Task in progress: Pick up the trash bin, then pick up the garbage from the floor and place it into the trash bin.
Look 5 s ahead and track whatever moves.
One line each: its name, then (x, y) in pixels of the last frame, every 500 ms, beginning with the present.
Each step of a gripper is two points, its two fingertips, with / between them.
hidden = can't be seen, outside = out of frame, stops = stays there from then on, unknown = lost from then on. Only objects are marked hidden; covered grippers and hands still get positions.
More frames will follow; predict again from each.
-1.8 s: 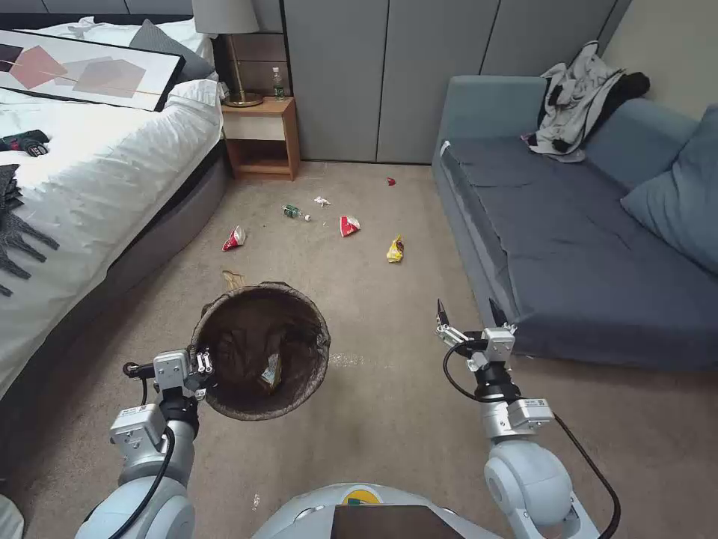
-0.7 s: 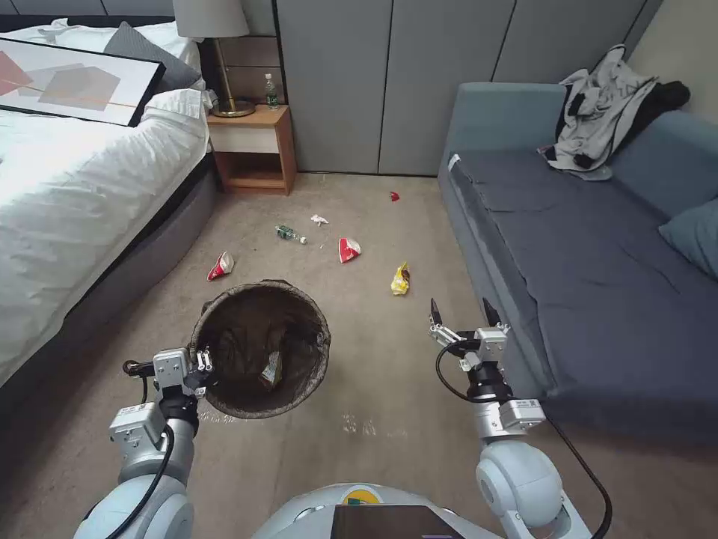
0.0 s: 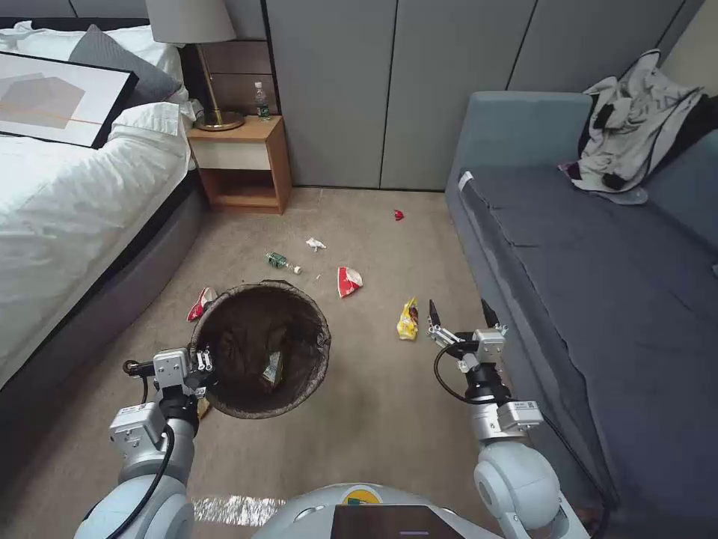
yellow snack bag: (408, 320) (413, 346) (413, 344) (413, 344) (413, 344) (413, 344) (413, 344) (413, 344) (412, 342) (409, 340) (406, 338)
crushed red and white paper cup: (349, 281) (349, 301) stops
robot's right gripper: (480, 302)/(432, 303) (479, 302)/(430, 304) (476, 303)/(431, 306) (452, 318)/(415, 324) (434, 341)/(402, 348) (428, 340)/(398, 346) (429, 344)/(400, 349) (427, 348)/(398, 352) (426, 350)/(398, 353) (417, 349)/(402, 351) (411, 350)/(411, 350)

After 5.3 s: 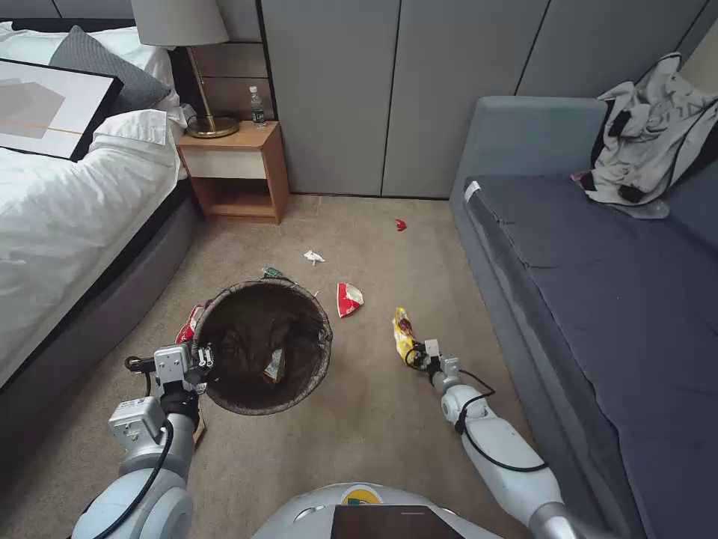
yellow snack bag: (405, 336) (389, 297) (358, 276) (298, 281) (270, 302) (269, 332) (267, 357) stops
robot's right gripper: (412, 339)/(412, 339) (400, 301)/(400, 301) (377, 283)/(377, 283) (315, 287)/(315, 288) (281, 305)/(281, 305) (289, 310)/(280, 322) (300, 299)/(274, 333) (344, 253)/(307, 282) (407, 263)/(367, 280) (449, 278)/(404, 289) (461, 295)/(414, 303)

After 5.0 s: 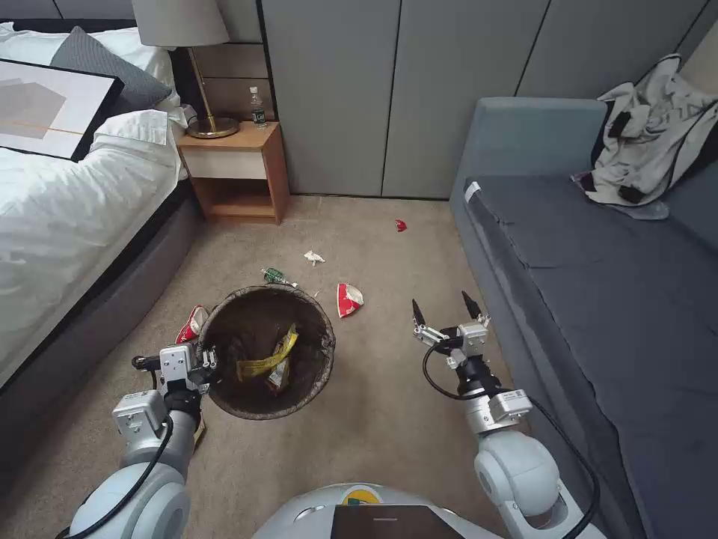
round brown trash bin: (266, 351) (267, 352) (267, 353) (267, 353) (267, 352) (265, 351) (263, 350) (261, 350) (256, 349) stops
crushed red and white paper cup: (349, 299) (349, 302) (349, 309) (349, 318) (350, 328) (350, 347) (350, 365) (351, 370) stops
robot's left gripper: (212, 333)/(214, 333) (212, 334)/(214, 333) (212, 334)/(214, 333) (212, 334)/(214, 334) (211, 334)/(213, 333) (209, 333)/(212, 332) (208, 332)/(210, 331) (207, 331)/(209, 331) (201, 332)/(203, 331) stops
robot's right gripper: (461, 295)/(414, 303) (463, 291)/(416, 298) (463, 291)/(416, 298) (461, 291)/(415, 298) (460, 292)/(414, 299) (460, 292)/(414, 299) (460, 292)/(414, 299) (462, 291)/(416, 298) (441, 298)/(403, 311) (414, 319)/(384, 337) (397, 337)/(369, 355)

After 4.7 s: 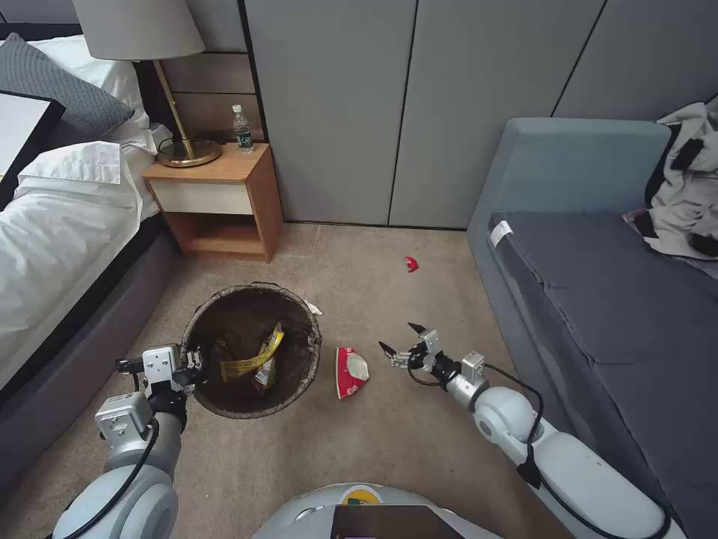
round brown trash bin: (250, 350) (254, 351) (255, 350) (256, 349) (257, 348) (260, 345) (261, 343) (261, 342) stops
yellow snack bag: (254, 356) (256, 357) (258, 355) (260, 354) (262, 352) (263, 349) (264, 348) (264, 346) stops
crushed red and white paper cup: (351, 372) (351, 372) (351, 372) (351, 372) (351, 372) (350, 372) (350, 372) (357, 365) (372, 348) (364, 328) (340, 305)
robot's left gripper: (195, 334)/(197, 333) (197, 335)/(200, 334) (199, 334)/(202, 333) (201, 333)/(203, 332) (203, 330)/(205, 330) (204, 327)/(206, 327) (206, 325)/(208, 325) (205, 325)/(208, 324) (206, 322)/(208, 321) (206, 318)/(208, 317) (210, 316)/(212, 316)
robot's right gripper: (408, 326)/(380, 344) (390, 342)/(363, 360) (381, 352)/(356, 371) (369, 355)/(344, 375) (365, 358)/(340, 378) (360, 362)/(342, 375) (353, 366)/(349, 369) (356, 357)/(355, 358) (375, 338)/(374, 338) (401, 306)/(400, 307) (383, 270)/(382, 271)

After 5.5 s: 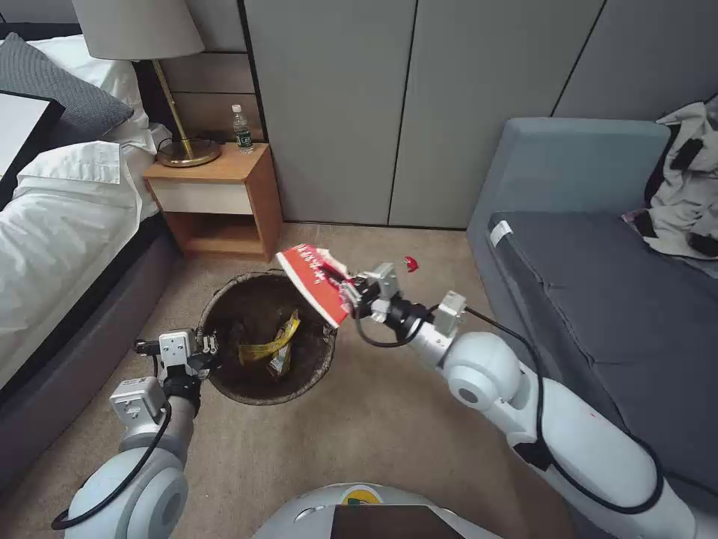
crushed red and white paper cup: (316, 283) (283, 309) (277, 327) stops
robot's right gripper: (321, 271)/(320, 272) (287, 296)/(286, 297) (283, 298)/(266, 316) (305, 278)/(268, 313) (364, 256)/(326, 282) (433, 272)/(391, 287) (465, 294)/(417, 302) (474, 290)/(425, 297) stops

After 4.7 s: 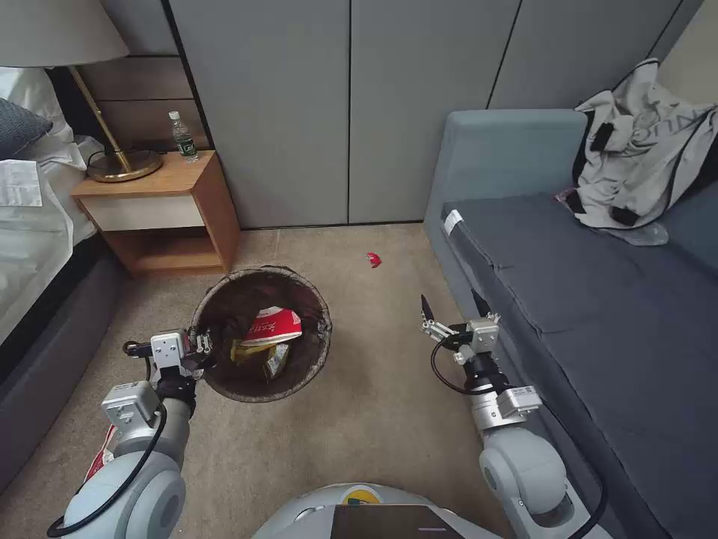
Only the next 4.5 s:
robot's right gripper: (470, 292)/(423, 298) (472, 294)/(425, 299) (470, 295)/(423, 300) (468, 296)/(422, 301) (469, 297)/(422, 302) (468, 297)/(421, 303) (457, 293)/(414, 301) (427, 309)/(392, 320) (413, 318)/(383, 329) (412, 320)/(384, 330)

